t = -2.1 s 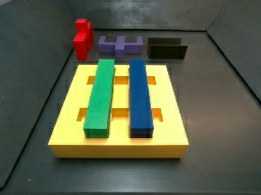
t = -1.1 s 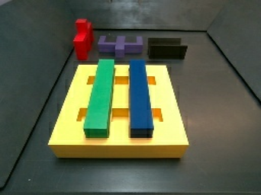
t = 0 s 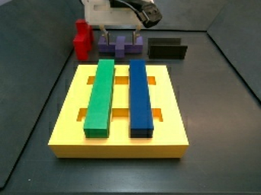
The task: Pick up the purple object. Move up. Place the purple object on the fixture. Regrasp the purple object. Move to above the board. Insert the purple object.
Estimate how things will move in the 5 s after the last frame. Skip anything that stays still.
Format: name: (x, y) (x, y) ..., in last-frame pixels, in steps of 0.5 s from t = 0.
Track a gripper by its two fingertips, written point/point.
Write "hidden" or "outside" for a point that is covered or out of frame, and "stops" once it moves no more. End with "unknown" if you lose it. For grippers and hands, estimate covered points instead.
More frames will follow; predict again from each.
purple three-pronged block: (120, 46) (120, 46) (119, 45) (118, 45) (117, 44) (118, 45) (119, 34) (120, 31) (129, 23) (140, 17) (150, 15)
robot gripper: (108, 45)/(134, 45) (107, 50)/(133, 50) (108, 51)/(129, 51) (110, 51)/(125, 51) (111, 51)/(123, 52) (113, 52)/(124, 52) (112, 41)/(124, 41) (113, 37)/(125, 37) (123, 27)/(135, 28) (134, 17)/(147, 18) (144, 12)/(158, 13)

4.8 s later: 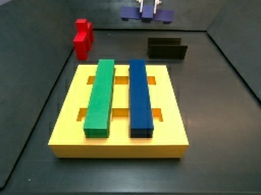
purple three-pronged block: (147, 15) (155, 16) (162, 22) (169, 33) (169, 39) (168, 41) stops
robot gripper: (141, 13)/(155, 14) (149, 11)/(163, 12) (157, 15)/(171, 16) (164, 29)/(178, 29) (164, 36)/(177, 36) (155, 35)/(184, 36) (159, 28)/(189, 29) (161, 25)/(191, 25) (164, 25)/(192, 26) (162, 29)/(190, 29) (159, 33)/(188, 34)

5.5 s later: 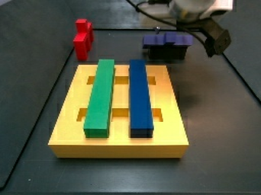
purple three-pronged block: (168, 41) (168, 41) (168, 41) (168, 41) (170, 41) (171, 41) (172, 40) (174, 39) (181, 7) hidden hidden
robot gripper: (157, 37)/(186, 38) (156, 39)/(184, 40) (156, 38)/(184, 39) (160, 37)/(184, 38) (165, 37)/(181, 38) (167, 37)/(180, 37) (168, 36)/(181, 37) (170, 35)/(183, 36) (176, 1)/(191, 2) outside outside

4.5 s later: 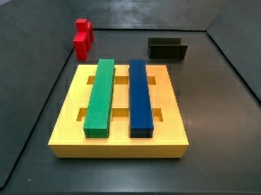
purple three-pronged block: hidden hidden hidden hidden (127, 1) (120, 26) (112, 59) (108, 82) (114, 83) (116, 86) (116, 93)
robot gripper: outside outside outside outside outside outside outside (93, 75)/(121, 73) (100, 75)/(128, 74) (102, 79)/(129, 78) (103, 87)/(129, 86)

